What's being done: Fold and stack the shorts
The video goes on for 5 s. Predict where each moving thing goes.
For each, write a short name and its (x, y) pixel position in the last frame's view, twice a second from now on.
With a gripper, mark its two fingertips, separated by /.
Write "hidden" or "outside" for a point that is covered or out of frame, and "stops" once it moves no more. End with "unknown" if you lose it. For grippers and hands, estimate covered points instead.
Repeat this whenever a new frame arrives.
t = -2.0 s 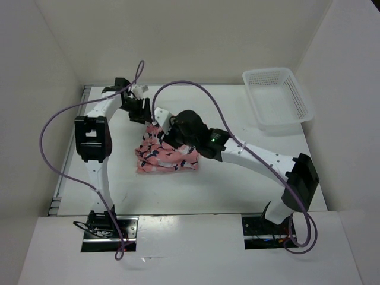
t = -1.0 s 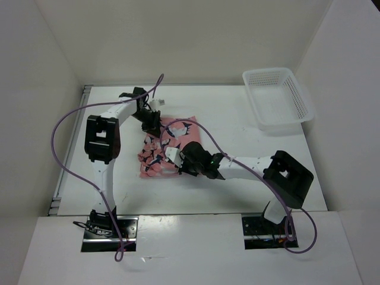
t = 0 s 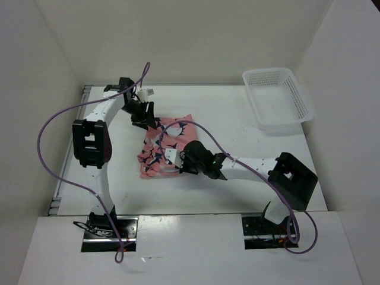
pink patterned shorts: (170, 148) (170, 148) (172, 147) (181, 143) (183, 142) stops
robot's left gripper: (149, 129)/(156, 128) (138, 160)/(146, 157) (145, 156)/(145, 156) (155, 137)/(155, 137) (157, 140)/(157, 140) (160, 140)/(160, 140) (160, 140)/(161, 140) (160, 140)/(161, 140) (161, 134)/(162, 134) (164, 124)/(167, 124) (175, 132)/(180, 131)
robot's right gripper: (184, 165)/(185, 164) (185, 167)/(186, 164) (186, 166)/(186, 166) (187, 171)/(188, 161) (164, 115)/(171, 108) (166, 123)/(175, 118) (168, 126)/(177, 122) (174, 131)/(178, 130) (177, 130)/(177, 130) (178, 117)/(178, 117) (179, 120)/(179, 120)

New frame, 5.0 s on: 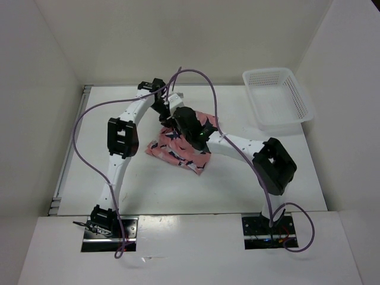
pink patterned shorts: (185, 142) (183, 142) (183, 142) (181, 142) (180, 143) (179, 144) (179, 143) (175, 137) (173, 134) stops
robot's left gripper: (176, 131)/(180, 130) (157, 116)/(169, 116) (158, 125)/(170, 126) (162, 149)/(164, 149) (160, 158)/(167, 157) (155, 138)/(168, 137) (164, 129)/(177, 133) (162, 122)/(162, 122) (154, 119)/(167, 119) (99, 93)/(119, 94) (82, 132)/(103, 130)
robot's right gripper: (179, 120)/(179, 120) (172, 125)/(184, 117) (179, 115)/(193, 106) (197, 141)/(211, 132) (205, 128)/(219, 121) (205, 126)/(216, 120) (205, 129)/(215, 123) (203, 122)/(213, 117) (201, 115)/(216, 106) (236, 102)/(256, 93) (254, 122)/(274, 114)

